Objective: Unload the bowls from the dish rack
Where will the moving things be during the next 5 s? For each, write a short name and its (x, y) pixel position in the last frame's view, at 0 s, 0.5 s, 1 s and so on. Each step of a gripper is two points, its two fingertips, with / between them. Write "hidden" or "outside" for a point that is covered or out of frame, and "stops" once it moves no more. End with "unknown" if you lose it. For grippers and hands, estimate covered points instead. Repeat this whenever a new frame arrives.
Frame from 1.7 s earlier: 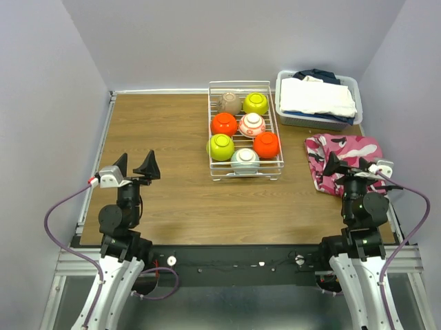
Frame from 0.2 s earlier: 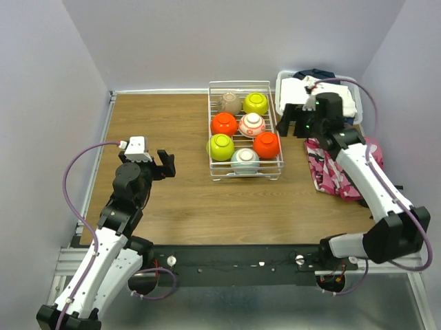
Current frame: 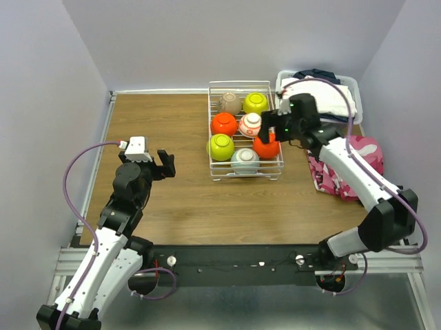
robot's left gripper: (148, 155)/(172, 154) (148, 155)/(172, 155) (149, 156)/(173, 156) (149, 156)/(173, 156) (149, 156)/(173, 156) (149, 156)/(173, 156) (150, 157)/(174, 156) (155, 158)/(179, 160) (164, 142)/(188, 145) (159, 153)/(183, 155) (156, 151)/(180, 153)
robot's right gripper: (258, 135)/(279, 130) (229, 156)/(243, 138) (223, 155)/(232, 135) (220, 159)/(224, 138) (220, 159)/(223, 138) (218, 158)/(224, 138) (218, 154)/(227, 137) (219, 138)/(233, 124) (237, 124)/(259, 114) (239, 127)/(257, 113) (242, 134)/(255, 118)

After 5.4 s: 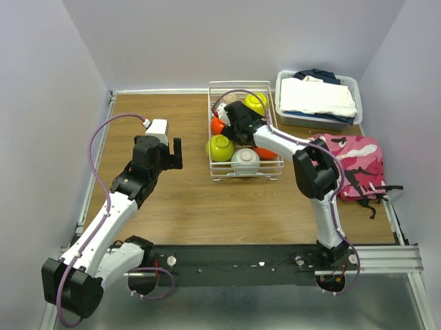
white bowl with red pattern: hidden (254, 123) (256, 120) (258, 119) hidden (252, 114) (248, 113) (238, 114) (228, 117) (224, 119) (221, 127)
robot's left gripper: (155, 151)/(179, 153) (155, 151)/(179, 153) (155, 152)/(179, 153) (156, 152)/(180, 154) (158, 153)/(182, 155) (166, 151)/(189, 153) (186, 141)/(205, 138) (202, 137)/(215, 128) (210, 138)/(217, 124) (220, 135)/(222, 128) (220, 133)/(220, 133)
robot's right gripper: (243, 135)/(255, 118) (246, 134)/(256, 119) (249, 132)/(259, 118) (248, 126)/(259, 113) (239, 124)/(253, 113) (239, 122)/(255, 115) (239, 118)/(256, 116) (231, 120)/(244, 119) (227, 121)/(237, 121) (225, 123)/(234, 122) (227, 133)/(237, 130)

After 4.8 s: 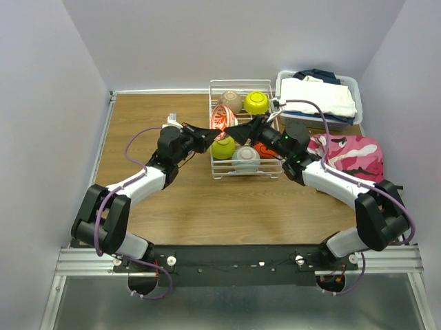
white bowl with red pattern: (223, 121) (217, 135) (181, 131) (167, 142) (158, 148) stops
robot's left gripper: (220, 130)/(220, 130) (211, 141)/(211, 141) (170, 135)/(170, 135) (145, 154)/(145, 154) (146, 160)/(151, 154) (124, 149)/(139, 133) (133, 134)/(157, 128) (140, 136)/(165, 133) (142, 136)/(167, 134) stops
robot's right gripper: (225, 128)/(234, 126) (234, 134)/(246, 128) (244, 150)/(260, 142) (249, 156)/(266, 149) (249, 160)/(266, 154) (248, 151)/(266, 148) (244, 133)/(265, 132) (234, 117)/(253, 119) (228, 119)/(244, 124) (226, 122)/(240, 127) (227, 119)/(240, 126)

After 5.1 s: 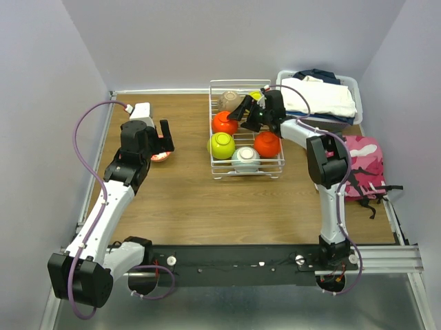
orange bowl: (225, 123) (225, 123) (225, 123) (225, 124) (233, 121) (241, 120) (241, 120) (231, 130) (220, 146) (212, 154) (207, 155)
robot's left gripper: (145, 138)/(169, 136) (146, 138)/(171, 136) (149, 139)/(173, 137) (151, 139)/(174, 137) (151, 139)/(174, 137) (152, 140)/(175, 138) (156, 142)/(178, 139) (158, 146)/(179, 141) (159, 150)/(179, 143) (164, 163)/(183, 155) (165, 155)/(185, 147)
robot's right gripper: (228, 118)/(240, 126) (227, 118)/(238, 127) (226, 120)/(236, 127) (228, 120)/(237, 127) (234, 116)/(245, 120) (241, 117)/(254, 118) (238, 120)/(253, 114) (229, 137)/(243, 122) (219, 157)/(226, 143) (209, 166)/(212, 155) (205, 168)/(207, 159)

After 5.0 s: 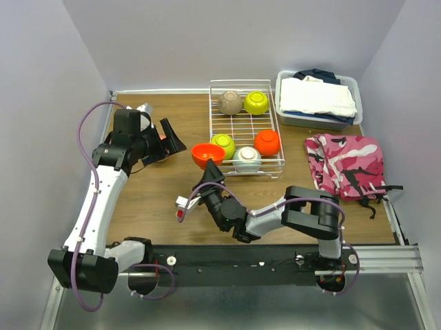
orange bowl: (207, 155) (196, 166) (196, 170) (196, 170) (192, 173) (185, 162) (179, 158) (182, 157) (188, 158) stops
robot's left gripper: (165, 155)/(185, 147) (169, 164)/(188, 155) (172, 186)/(189, 176) (176, 184)/(188, 175) (185, 180)/(186, 180) (178, 171)/(178, 171) (169, 162)/(169, 162) (173, 164)/(173, 164) (178, 164)/(180, 163) (164, 153)/(181, 142) (141, 144)/(165, 139)
robot's right gripper: (205, 168)/(207, 159) (199, 178)/(195, 172) (198, 182)/(193, 176) (197, 183)/(192, 176) (194, 185)/(188, 180) (195, 185)/(189, 177) (198, 184)/(205, 168) (203, 190)/(217, 169) (222, 166)/(244, 151) (240, 146)/(263, 137) (244, 126)/(265, 117)

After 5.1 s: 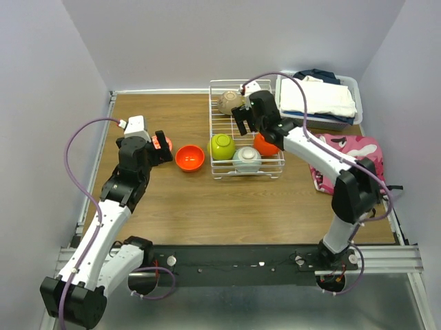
robot's right gripper: (242, 123)/(263, 113) (243, 119)/(259, 106) (246, 110)/(260, 97) (247, 112)/(259, 98) (248, 111)/(261, 97) (245, 103)/(259, 89) (244, 108)/(258, 94) (244, 108)/(258, 94) (246, 108)/(259, 95) (251, 109)/(261, 98) (254, 110)/(265, 101)

